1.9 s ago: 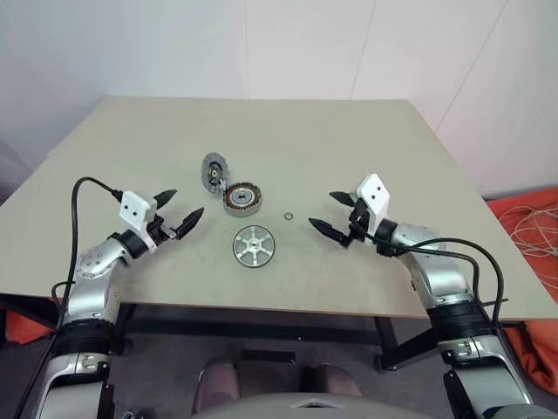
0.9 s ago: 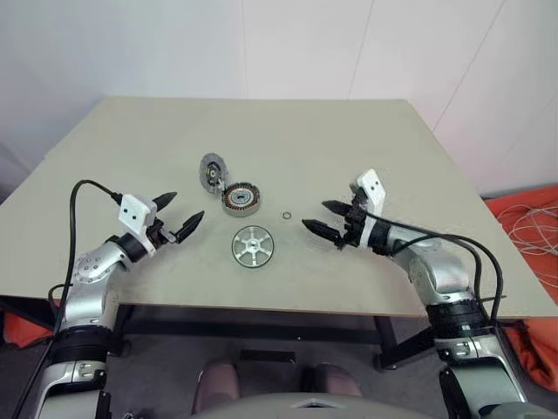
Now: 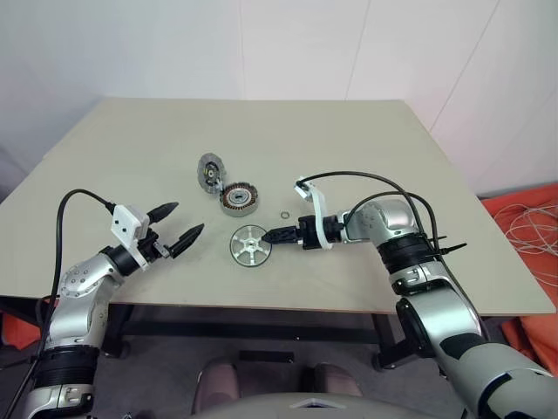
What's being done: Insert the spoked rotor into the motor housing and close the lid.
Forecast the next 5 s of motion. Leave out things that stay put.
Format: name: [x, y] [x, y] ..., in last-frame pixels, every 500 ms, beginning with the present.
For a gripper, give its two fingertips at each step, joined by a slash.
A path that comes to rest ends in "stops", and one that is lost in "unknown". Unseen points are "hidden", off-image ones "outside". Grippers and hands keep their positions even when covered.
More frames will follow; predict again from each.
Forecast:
spoked metal rotor: [251, 246] [254, 240] [305, 223] [330, 229] [341, 233] [343, 234] [344, 235] stops
motor housing with copper coils: [239, 199] [242, 199] [245, 198] [246, 198] [248, 198] [250, 198] [251, 198] [252, 198] [253, 198] [253, 198] [254, 214]
round grey motor lid: [212, 173] [215, 173] [217, 172] [219, 172] [222, 172] [223, 172] [224, 171] [226, 171] [229, 171] hidden [233, 184]
small metal washer: [285, 215] [288, 215] [290, 215] [292, 215] [293, 215] [295, 216] [296, 216] stops
left gripper: [179, 203]/[204, 223] [180, 201]/[206, 222] [185, 200]/[210, 221] [188, 197]/[213, 219] [191, 199]/[216, 220] [213, 199]/[232, 225] [240, 203]/[249, 234] [245, 200]/[248, 228] [248, 196]/[248, 218] [248, 194]/[250, 212] [244, 208]/[243, 225]
right gripper: [261, 238]/[265, 241] [261, 237]/[266, 239] [313, 221]/[317, 224] [339, 227]/[343, 230] [351, 234]/[358, 239] [344, 215]/[342, 239] [330, 201]/[323, 241] [329, 206]/[321, 246] stops

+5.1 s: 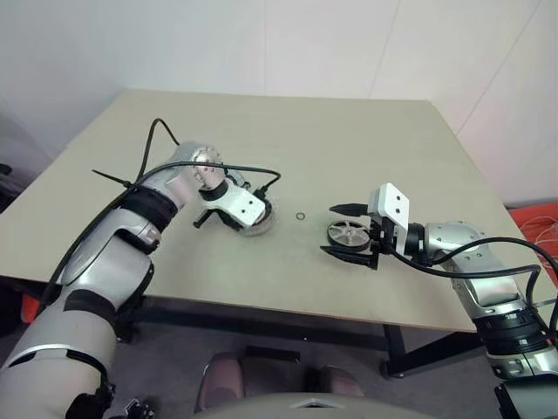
spoked metal rotor: [348, 236] [350, 236] [353, 236] [351, 237] [342, 233] [335, 232] stops
motor housing with copper coils: [255, 217] [259, 241] [260, 247] [259, 249] [252, 248] [245, 249] stops
round grey motor lid: [233, 184] [249, 196] [259, 206] [258, 205] [247, 204] [240, 205] stops
small metal washer: [300, 216] [303, 216] [305, 216] [305, 216] [295, 215] [289, 214] [288, 214] [286, 214] [285, 208] [256, 234] [241, 242]
left gripper: [243, 212]/[242, 228] [254, 216]/[253, 230] [254, 216]/[252, 227] [261, 215]/[242, 239] [248, 223]/[243, 252] [180, 214]/[192, 235] [164, 218]/[179, 236] [164, 219]/[181, 235] [160, 221]/[176, 239] [160, 218]/[175, 237] [160, 223]/[175, 242]
right gripper: [329, 209]/[320, 247] [330, 210]/[321, 249] [331, 212]/[321, 249] [333, 205]/[321, 240] [326, 191]/[308, 217] [301, 200]/[284, 222] [291, 204]/[276, 224] [287, 210]/[281, 218] [285, 205]/[282, 210] [257, 230]/[256, 237] [241, 238]/[239, 244]

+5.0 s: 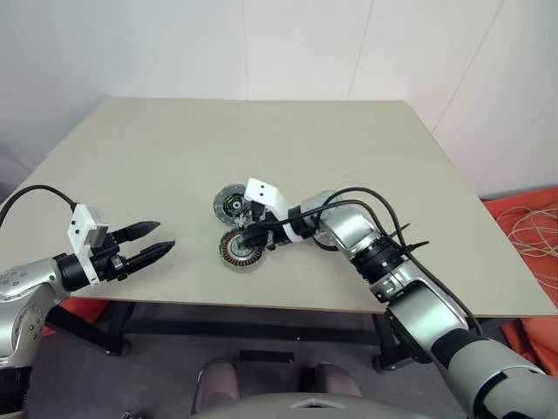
left gripper: [160, 223]/[175, 242] [160, 223]/[175, 242] [161, 222]/[177, 241] [163, 221]/[179, 240] [166, 222]/[180, 241] [166, 220]/[181, 240] [167, 220]/[181, 239] stops
right gripper: [241, 238]/[239, 244] [242, 242]/[240, 247] [242, 240]/[240, 249] [238, 218]/[231, 251] [231, 231]/[230, 236] [231, 230]/[231, 234] [231, 228]/[231, 231] [232, 225]/[232, 229] [242, 237]/[242, 240] [233, 225]/[233, 228] [242, 235]/[242, 238]

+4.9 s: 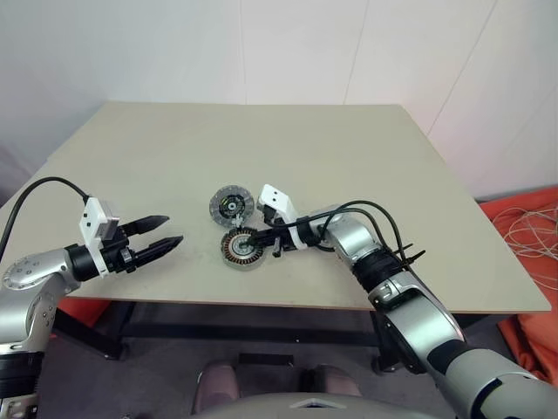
right gripper: [246, 240]/[246, 244] [226, 214]/[227, 217] [240, 243]/[240, 246] [238, 244]/[238, 247] [235, 230]/[235, 233] [240, 232]/[240, 236] [238, 232]/[238, 236] [227, 220]/[228, 223] [238, 239]/[238, 242] [243, 247]/[243, 250] [241, 231]/[242, 234]

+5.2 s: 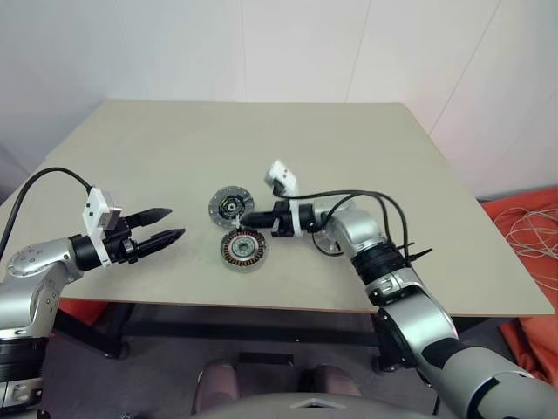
spoked metal rotor: [332, 237] [333, 237] [334, 237] [335, 233] [332, 223] [264, 206] [241, 221] [240, 238] [240, 241] [242, 241] [244, 244]
left gripper: [173, 210]/[186, 230] [173, 216]/[185, 236] [173, 224]/[185, 245] [174, 226]/[186, 247] [174, 224]/[187, 245] [173, 226]/[186, 248] [169, 228]/[182, 249] [167, 229]/[180, 250] [166, 228]/[180, 249] [166, 226]/[180, 247] [166, 223]/[180, 243]
right gripper: [239, 219]/[240, 223] [278, 213]/[284, 221] [322, 225]/[335, 238] [337, 231]/[350, 242] [337, 228]/[344, 233] [273, 210]/[279, 219] [250, 225]/[256, 232] [247, 239]/[254, 244] [245, 241]/[253, 247] [248, 241]/[255, 247] [244, 233]/[258, 251]

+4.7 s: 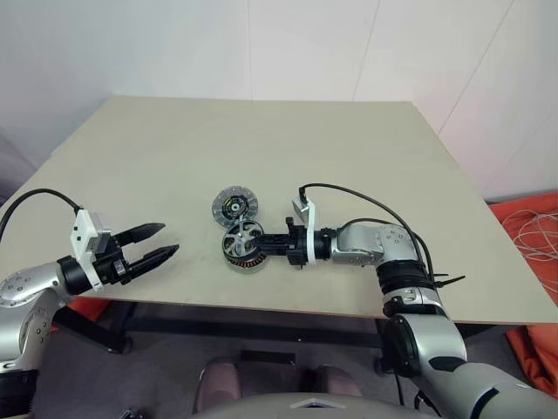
round grey motor lid: [235, 208] [235, 207] [227, 209] [228, 209] [229, 209] [226, 209] [226, 209] [226, 209] [226, 209] [225, 209] [221, 210]
left gripper: [166, 224]/[180, 245] [167, 222]/[180, 242] [173, 218]/[187, 238] [175, 219]/[188, 238] [176, 219]/[189, 238] [175, 220]/[189, 239] [170, 222]/[184, 241] [168, 222]/[182, 241] [167, 220]/[182, 240] [176, 226]/[190, 246] [180, 228]/[194, 248]
right gripper: [250, 242]/[256, 248] [241, 228]/[259, 253] [248, 220]/[264, 240] [245, 219]/[254, 230] [242, 217]/[243, 221] [238, 237]/[238, 240] [222, 222]/[223, 225] [235, 216]/[236, 219] [256, 215]/[257, 218] [262, 225]/[277, 236] [262, 235]/[289, 244]

